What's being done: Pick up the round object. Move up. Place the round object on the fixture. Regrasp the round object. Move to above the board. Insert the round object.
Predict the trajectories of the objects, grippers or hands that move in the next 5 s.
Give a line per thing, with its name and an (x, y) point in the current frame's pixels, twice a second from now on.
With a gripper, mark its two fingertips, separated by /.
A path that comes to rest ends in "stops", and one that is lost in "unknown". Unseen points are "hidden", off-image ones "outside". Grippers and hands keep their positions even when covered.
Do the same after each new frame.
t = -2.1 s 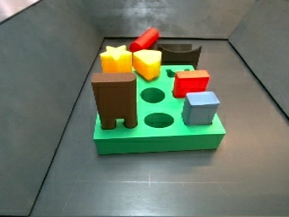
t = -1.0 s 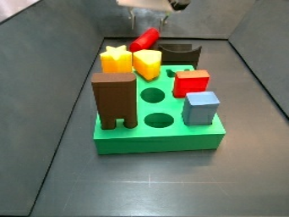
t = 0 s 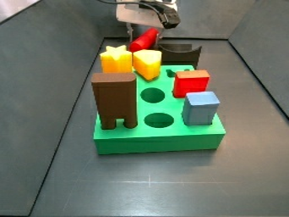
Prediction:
red cylinder: (144, 40) (144, 41) (143, 41) (143, 39) (143, 35) (143, 23) (145, 9) (153, 4) (163, 1) (178, 6) (185, 3)
gripper: (156, 45)/(134, 42) (155, 48)/(134, 45) (150, 47)/(140, 45) (149, 47)/(140, 45) (150, 40)/(140, 38) (150, 30)/(140, 28) (151, 12)/(140, 11) outside (170, 1)/(157, 3) (185, 11)/(171, 13) (191, 7)/(177, 8)

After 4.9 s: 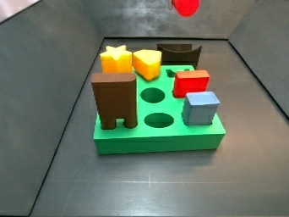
red cylinder: (185, 3) (185, 1) (184, 9) (183, 20) (182, 29) (182, 34) (182, 40) stops
gripper: (190, 7)/(176, 9) (191, 6)/(177, 7) (192, 6)/(177, 6) (189, 26)/(175, 26) (186, 49)/(174, 49) (186, 52)/(175, 51) (196, 46)/(169, 45) (201, 24)/(172, 24) (210, 7)/(177, 5) outside outside

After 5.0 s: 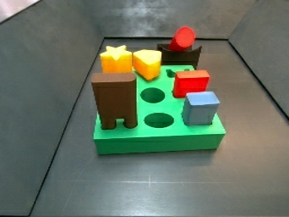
red cylinder: (182, 40) (182, 40) (182, 40) (182, 40) (182, 40) (182, 40) (182, 40) (182, 40) (182, 30) (182, 13) (172, 7)
gripper: outside outside outside outside outside outside (201, 23)/(170, 23) (197, 43)/(169, 44) (190, 39)/(177, 38) (191, 18)/(176, 16) outside

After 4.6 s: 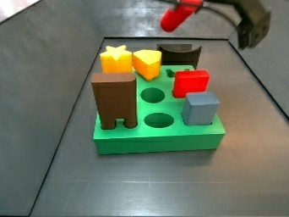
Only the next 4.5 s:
red cylinder: (182, 10) (169, 6) (157, 2) (149, 0) (149, 2) (161, 10) (174, 30) (161, 48) (159, 59) (152, 68)
gripper: (192, 11)/(177, 9) outside outside outside outside outside outside (176, 34)/(153, 32) (173, 47)/(151, 45) (162, 58)/(142, 55)

